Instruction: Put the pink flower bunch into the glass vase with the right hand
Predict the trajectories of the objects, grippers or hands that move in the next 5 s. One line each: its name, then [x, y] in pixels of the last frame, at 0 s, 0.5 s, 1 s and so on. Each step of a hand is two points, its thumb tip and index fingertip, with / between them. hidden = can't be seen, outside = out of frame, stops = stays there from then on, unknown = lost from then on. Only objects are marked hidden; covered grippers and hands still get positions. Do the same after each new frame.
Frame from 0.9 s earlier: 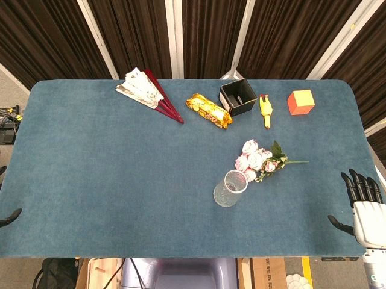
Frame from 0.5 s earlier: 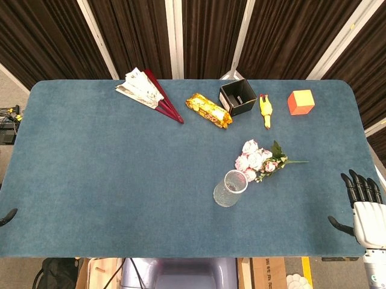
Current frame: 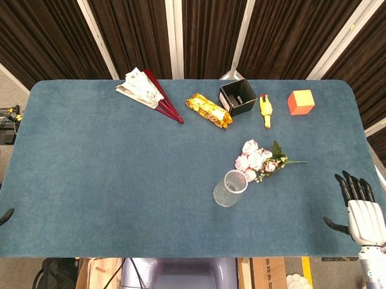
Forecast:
pink flower bunch: [262, 161] [262, 161] [262, 161] [262, 161] [261, 161] [261, 159] [256, 147] [256, 126] [260, 109] [258, 117] [254, 132]
left hand: [13, 209]/[0, 168] [10, 208]/[0, 167] [9, 207]/[0, 166] [7, 207]/[0, 166] [7, 206]/[0, 165] [10, 206]/[0, 165] [11, 206]/[0, 165] [10, 204]/[0, 163] [6, 202]/[0, 161] stops
right hand: [324, 218]/[336, 175] [312, 210]/[317, 167] [291, 189]/[290, 149] [270, 176]/[266, 140] [260, 172]/[258, 142] [258, 168]/[259, 145] [254, 157]/[256, 138] [253, 137]/[257, 122] [254, 120]/[262, 106] [250, 128]/[259, 113] [247, 143]/[255, 128]

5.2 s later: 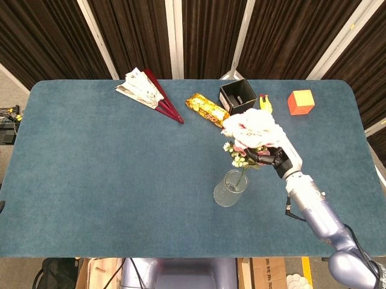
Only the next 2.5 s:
pink flower bunch: [252, 139] [250, 154] [238, 165] stops
right hand: [245, 150]/[253, 134] [245, 167]/[253, 149] [236, 183]/[248, 156] [247, 191]/[256, 149] [285, 198]/[293, 148] [320, 212]/[329, 166]

